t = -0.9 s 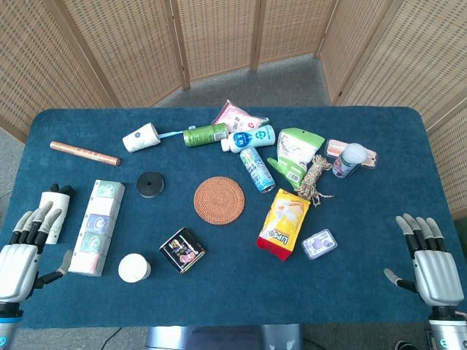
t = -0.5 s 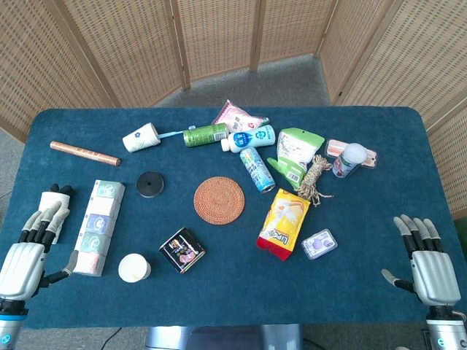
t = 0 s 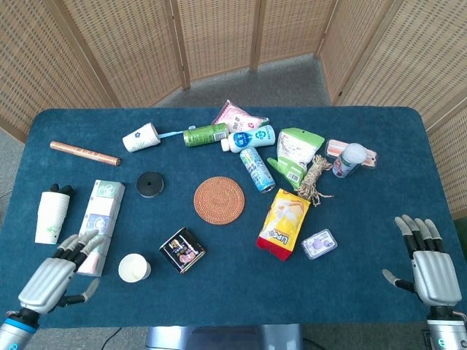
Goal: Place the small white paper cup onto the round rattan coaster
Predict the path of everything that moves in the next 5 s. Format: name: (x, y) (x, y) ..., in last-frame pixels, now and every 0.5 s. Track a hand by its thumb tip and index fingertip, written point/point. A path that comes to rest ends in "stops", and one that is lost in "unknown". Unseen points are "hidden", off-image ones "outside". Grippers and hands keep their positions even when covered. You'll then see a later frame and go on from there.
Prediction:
small white paper cup: (135, 268) (135, 268) (135, 268) (135, 268) (134, 264) (126, 234) (146, 204) (180, 190) (206, 189) (215, 188) (218, 188)
left robot hand: (97, 280)/(104, 237) (112, 289)/(122, 252) (124, 288)/(134, 252) (130, 282)/(139, 252) (131, 275)/(140, 249) (122, 244)/(130, 217) (144, 214)/(151, 188) (178, 199)/(187, 176) (203, 199)/(213, 175) (207, 204)/(219, 174) (206, 204)/(217, 171)
right robot hand: (383, 271)/(396, 218) (390, 274)/(405, 222) (400, 277)/(418, 224) (403, 277)/(422, 225) (402, 277)/(421, 225) (395, 276)/(412, 224) (400, 279)/(421, 228) (414, 284)/(439, 234) (423, 288)/(452, 238) (427, 289)/(456, 240) (426, 288)/(456, 238)

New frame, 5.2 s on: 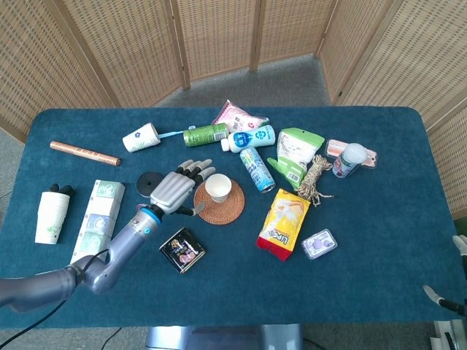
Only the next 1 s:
left robot hand: (204, 203)/(215, 169) (136, 219)/(139, 177) (61, 254)/(51, 211)
right robot hand: (425, 287)/(454, 237) (404, 277)/(426, 226) (387, 269)/(404, 218)

